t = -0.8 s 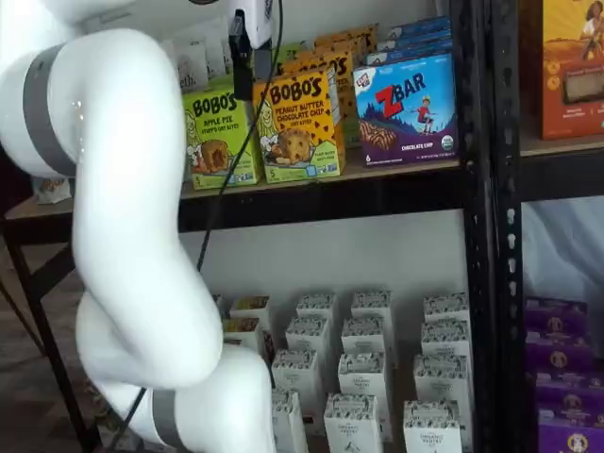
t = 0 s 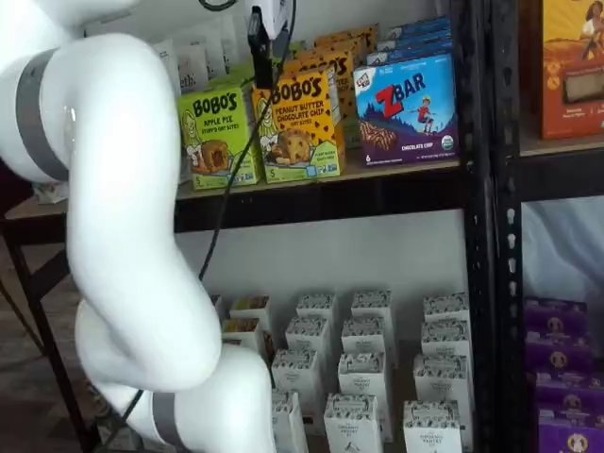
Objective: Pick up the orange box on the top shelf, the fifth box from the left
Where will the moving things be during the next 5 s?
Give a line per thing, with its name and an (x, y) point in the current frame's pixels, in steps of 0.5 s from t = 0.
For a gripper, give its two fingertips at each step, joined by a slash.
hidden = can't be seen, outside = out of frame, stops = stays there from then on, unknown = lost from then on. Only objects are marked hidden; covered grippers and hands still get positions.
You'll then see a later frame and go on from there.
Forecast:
orange Bobo's peanut butter chocolate chip box: (299, 125) (299, 125) (299, 125) (299, 125) (299, 125) (299, 125) (299, 125) (298, 125) (296, 125) (291, 124) (286, 122)
gripper: (267, 84)/(282, 56) (281, 85)/(293, 57) (295, 92)/(306, 63) (305, 98)/(314, 71) (308, 101)/(318, 76) (306, 107)/(317, 84) (303, 110)/(314, 90) (305, 109)/(313, 94) (305, 108)/(312, 93) (305, 106)/(308, 99) (300, 103)/(303, 98)

